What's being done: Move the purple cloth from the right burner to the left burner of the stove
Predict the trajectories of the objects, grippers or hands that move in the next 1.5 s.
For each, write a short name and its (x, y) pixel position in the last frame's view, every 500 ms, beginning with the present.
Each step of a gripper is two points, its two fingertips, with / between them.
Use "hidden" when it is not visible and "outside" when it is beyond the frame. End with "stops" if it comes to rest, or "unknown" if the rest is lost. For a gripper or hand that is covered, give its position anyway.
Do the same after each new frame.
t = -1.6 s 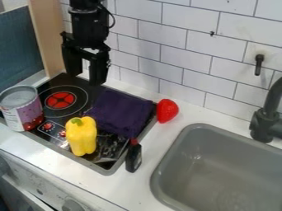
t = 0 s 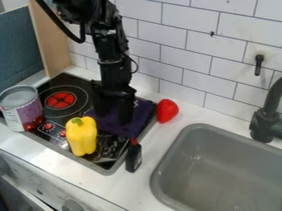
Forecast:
purple cloth: (120, 112) (112, 111) (74, 101) (74, 101)
black robot gripper: (102, 115)/(125, 124) (93, 112)/(114, 121) (55, 102)/(77, 110) (53, 93)/(74, 101)

